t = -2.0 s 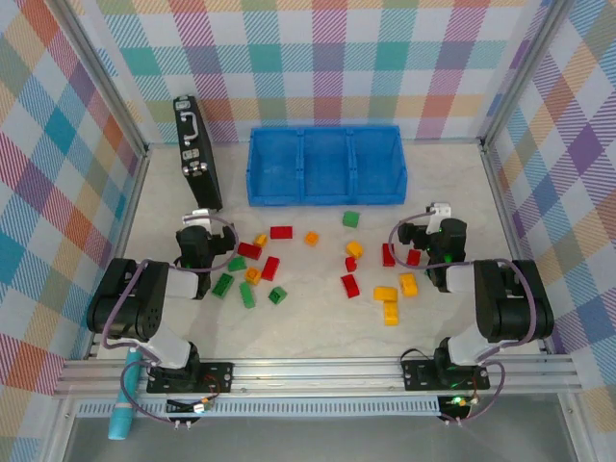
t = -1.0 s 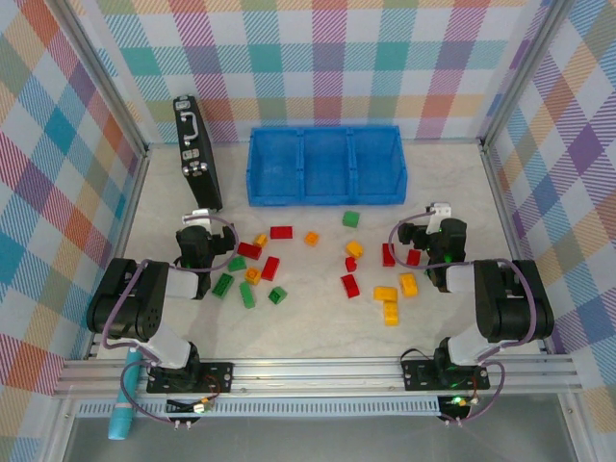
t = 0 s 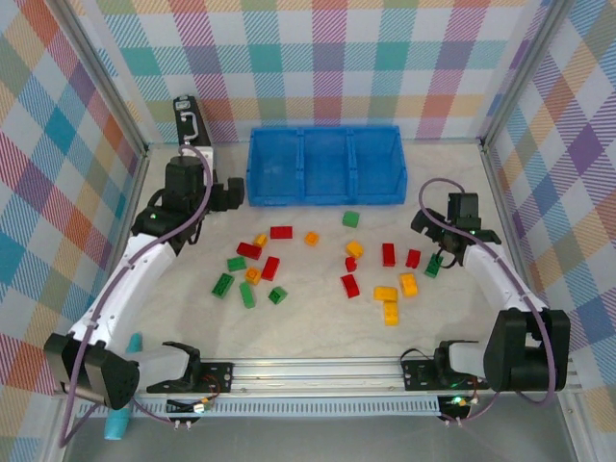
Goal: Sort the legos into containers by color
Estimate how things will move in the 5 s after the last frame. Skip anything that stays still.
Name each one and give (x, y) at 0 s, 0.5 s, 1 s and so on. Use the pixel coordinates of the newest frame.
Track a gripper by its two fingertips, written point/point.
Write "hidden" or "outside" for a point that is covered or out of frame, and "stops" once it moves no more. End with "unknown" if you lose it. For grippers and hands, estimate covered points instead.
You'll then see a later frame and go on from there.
long green brick: (433, 266) (433, 266) (434, 266) hidden hidden hidden hidden hidden (380, 177) stops
robot's left gripper: (195, 182)/(234, 183) (193, 198)/(232, 204) (196, 200)/(235, 207) (199, 200)/(237, 208) (214, 198)/(249, 207) (219, 197)/(253, 207) (220, 197)/(254, 207) (218, 197)/(252, 207) (218, 198)/(252, 207) (214, 200)/(249, 209) (214, 203)/(249, 211)
robot's right gripper: (422, 222)/(451, 239) (426, 249)/(449, 266) (432, 261)/(446, 271) (437, 233)/(446, 238) (398, 163)/(407, 164) (384, 169)/(393, 169) (373, 163)/(382, 163) (370, 163)/(384, 162) (373, 166)/(387, 165) (398, 219)/(416, 221) (409, 249)/(428, 255)

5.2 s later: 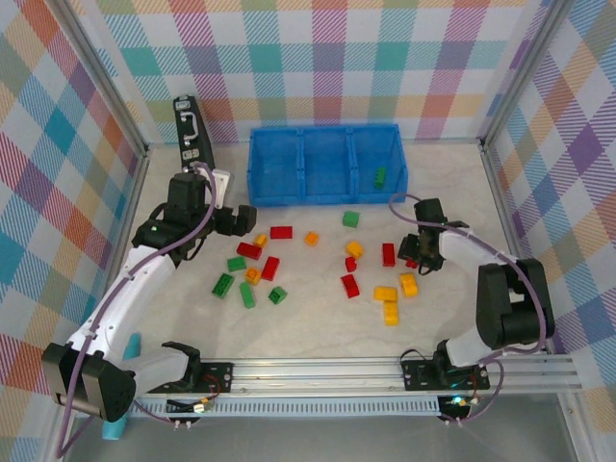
short red brick: (413, 258) (413, 239) hidden hidden hidden (328, 185) stops
rounded yellow brick: (408, 284) (408, 284) (408, 284) (408, 284) (408, 284) (408, 284) (408, 284) (408, 284) (408, 284) (410, 284) (405, 262)
robot's left gripper: (214, 203)/(249, 211) (215, 203)/(250, 211) (215, 206)/(250, 215) (191, 171)/(231, 177) (185, 173)/(226, 180) (185, 179)/(226, 187) (185, 181)/(225, 190) (194, 186)/(233, 198) (198, 188)/(237, 201) stops
robot's right gripper: (407, 255)/(426, 261) (411, 250)/(420, 253) (361, 166)/(371, 166) (322, 161)/(331, 159) (318, 178)/(328, 174) (316, 179)/(330, 174) (318, 167)/(328, 164) (377, 227)/(389, 225) (408, 278)/(423, 280) (402, 285)/(420, 287) (403, 284)/(414, 285)

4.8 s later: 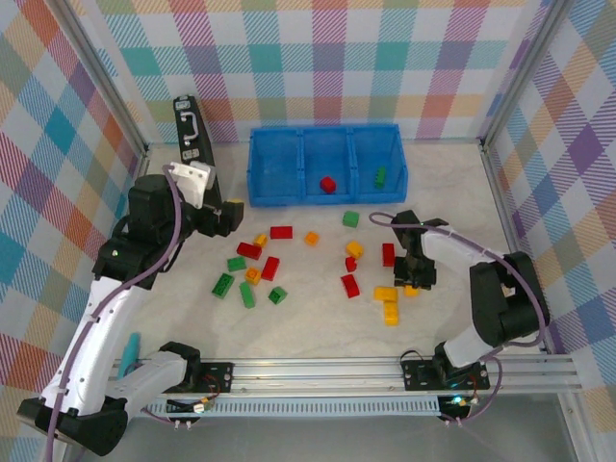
rounded yellow brick: (411, 284) (397, 229) hidden (278, 171) (269, 177) (269, 188) stops
robot's left gripper: (199, 189)/(238, 202) (199, 189)/(238, 203) (195, 194)/(234, 207) (187, 195)/(228, 209) (190, 195)/(230, 209) (189, 195)/(230, 209) (189, 195)/(229, 209) (193, 196)/(232, 210) stops
robot's right gripper: (403, 286)/(418, 288) (391, 231)/(402, 232) (302, 143)/(312, 140) (278, 175)/(285, 170) (268, 181)/(275, 174) (266, 189)/(276, 179) (267, 192)/(274, 184) (281, 195)/(290, 188) (383, 235)/(397, 235) (377, 247)/(400, 251) (386, 251)/(397, 253)

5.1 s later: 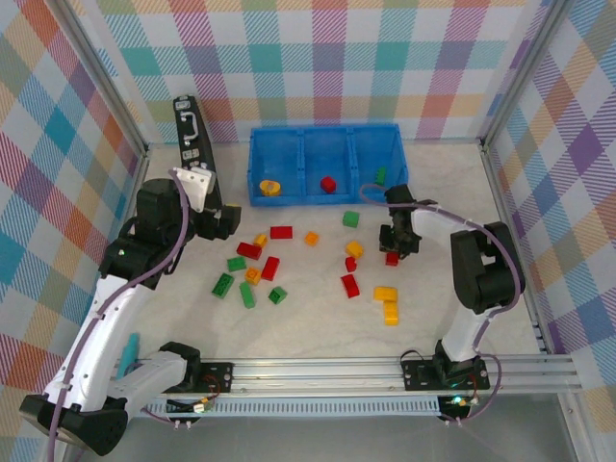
long red brick: (392, 254) (352, 193) hidden hidden (314, 180) stops
robot's left gripper: (194, 195)/(234, 207) (186, 195)/(227, 205) (176, 196)/(218, 205) (174, 197)/(216, 206) (174, 197)/(216, 205) (178, 197)/(219, 206) (181, 197)/(222, 207) (181, 198)/(222, 207) (183, 198)/(223, 207) (189, 198)/(228, 208) (183, 198)/(222, 206)
robot's right gripper: (387, 249)/(396, 251) (348, 183)/(357, 182) (326, 177)/(334, 174) (309, 171)/(316, 167) (308, 175)/(321, 167) (312, 170)/(320, 165) (329, 168)/(344, 166) (336, 200)/(362, 203) (340, 217)/(365, 221) (351, 218)/(362, 219) (376, 179)/(389, 179)

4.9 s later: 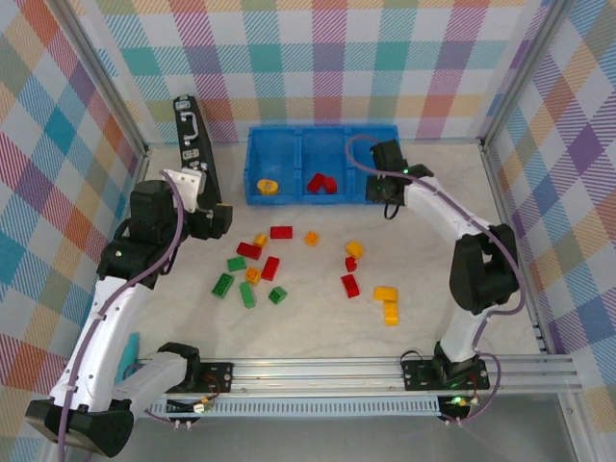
small yellow brick: (354, 249) (354, 249) (354, 249) (354, 249) (355, 249) (356, 250) (351, 228) (332, 199) (307, 175) (286, 156) (281, 176)
robot's right gripper: (373, 194)/(386, 195) (368, 173)/(380, 171) (364, 173)/(384, 170) (368, 176)/(389, 174) (347, 230)/(372, 229) (341, 250)/(362, 247) (350, 247)/(360, 246) (315, 169)/(324, 166) (290, 152)/(299, 148) (278, 156)/(286, 152) (273, 155)/(285, 150)

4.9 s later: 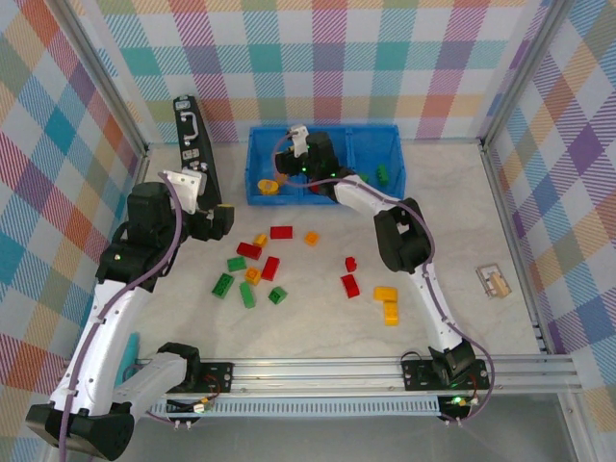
long yellow brick: (385, 294) (385, 294) (385, 294) (385, 294) (385, 294) (382, 280) (380, 266) hidden hidden (278, 159) (282, 166)
robot's right gripper: (274, 157)/(286, 151) (276, 157)/(288, 151) (327, 174)/(344, 168) (378, 270)/(409, 277) (371, 287)/(400, 294) (378, 295)/(402, 301) (375, 279)/(394, 283) (335, 193)/(352, 192) (294, 153)/(308, 147) (276, 161)/(288, 153) (290, 158)/(306, 147)

